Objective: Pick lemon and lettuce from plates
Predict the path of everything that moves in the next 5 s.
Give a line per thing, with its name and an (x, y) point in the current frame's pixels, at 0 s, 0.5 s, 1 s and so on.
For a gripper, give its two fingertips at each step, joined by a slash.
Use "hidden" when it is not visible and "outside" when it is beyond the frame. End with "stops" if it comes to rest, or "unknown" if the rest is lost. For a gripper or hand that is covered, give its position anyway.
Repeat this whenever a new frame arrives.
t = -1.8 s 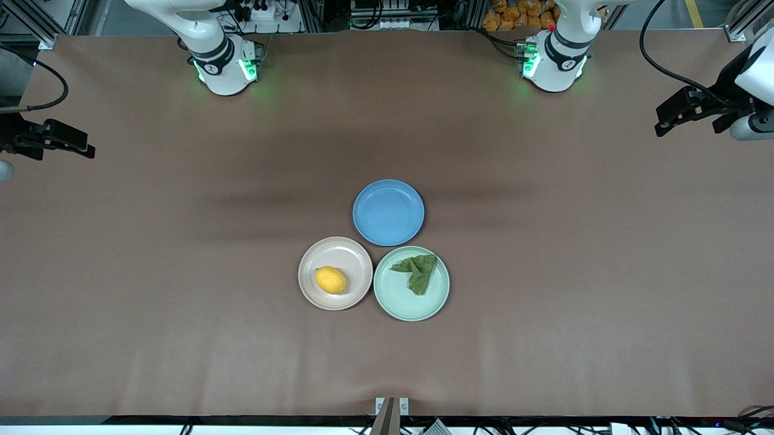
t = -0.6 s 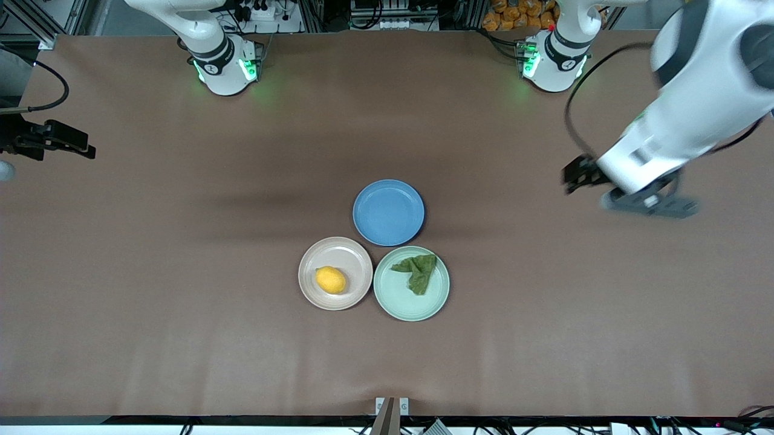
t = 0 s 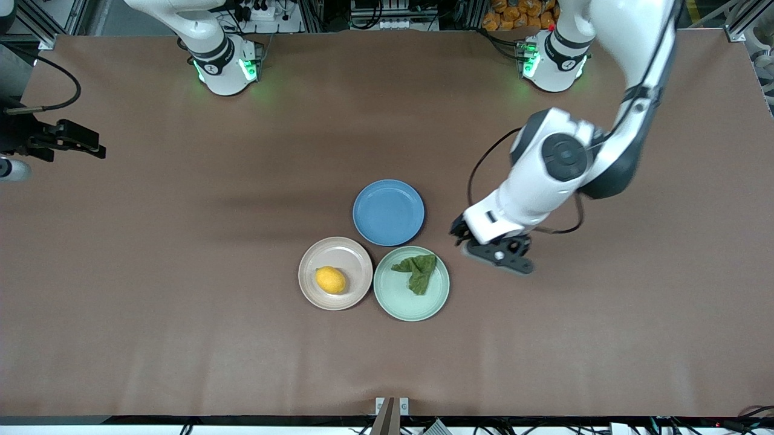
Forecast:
green lettuce leaf: (416, 272) (416, 272) (416, 272) (416, 272) (415, 274) (421, 276) (473, 281) (557, 287) stops
robot's left gripper: (459, 243)/(496, 256) (416, 258)/(449, 272) (407, 265)/(437, 280) (408, 268)/(432, 280) (413, 275)/(423, 279) (417, 278)/(418, 278) (477, 279)/(479, 279) (569, 285)/(571, 285) (559, 291)/(567, 291) (563, 298)/(594, 298) (601, 280)/(644, 281)
robot's right gripper: (56, 157)/(103, 153) (73, 166)/(120, 162) (112, 179)/(156, 178) (159, 193)/(200, 197) (235, 228)/(272, 235) (274, 251)/(309, 256) (299, 268)/(332, 271) (308, 277)/(340, 279) (313, 278)/(345, 279) stops

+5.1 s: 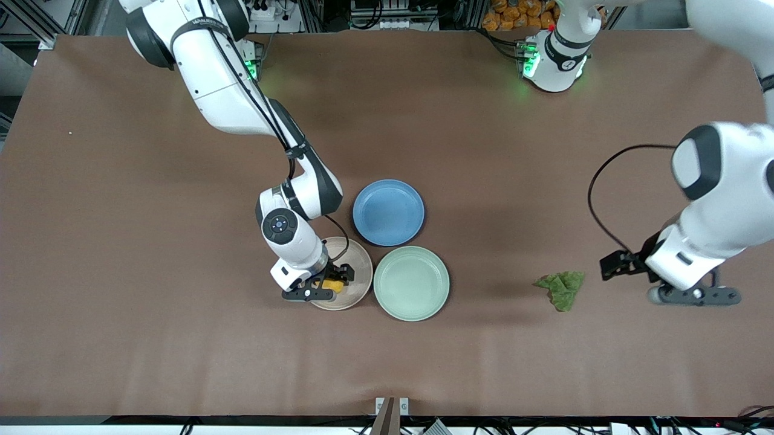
yellow lemon: (331, 284) (326, 286) (309, 291) (253, 295) (196, 295) (151, 290) (148, 285) (151, 282) (154, 278) (154, 272) (156, 269)
robot's left gripper: (606, 277)/(649, 278) (641, 234)/(690, 235) (667, 205)/(718, 204) (669, 199)/(721, 197) (664, 196)/(714, 195) (666, 183)/(718, 181) (670, 178)/(723, 177) (670, 176)/(724, 176) (669, 176)/(722, 174) stops
robot's right gripper: (317, 282)/(347, 282) (317, 284)/(341, 284) (296, 285)/(323, 286) (244, 289)/(271, 292) (189, 292)/(216, 293) (148, 287)/(174, 287) (140, 282)/(165, 283) (149, 277)/(172, 279) (150, 276)/(173, 278) (151, 268)/(174, 270) (152, 265)/(178, 269)

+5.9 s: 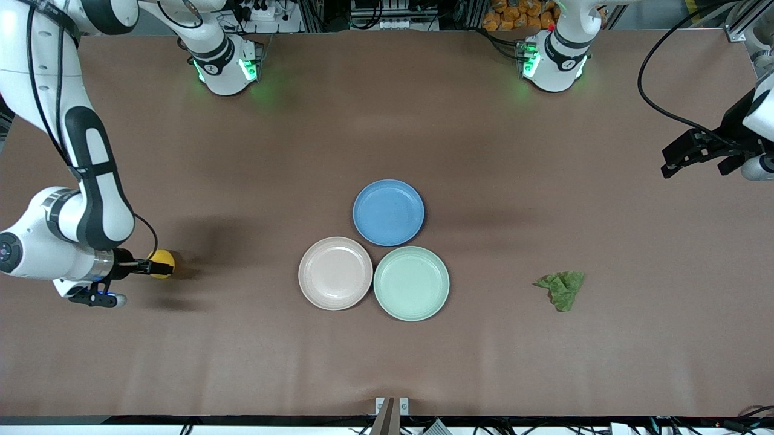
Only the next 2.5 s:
robot's right gripper: (141, 266)/(170, 270) (125, 263)/(155, 266) (99, 238)/(133, 241) (78, 201)/(115, 204) (65, 165)/(106, 170) (53, 147)/(97, 151)

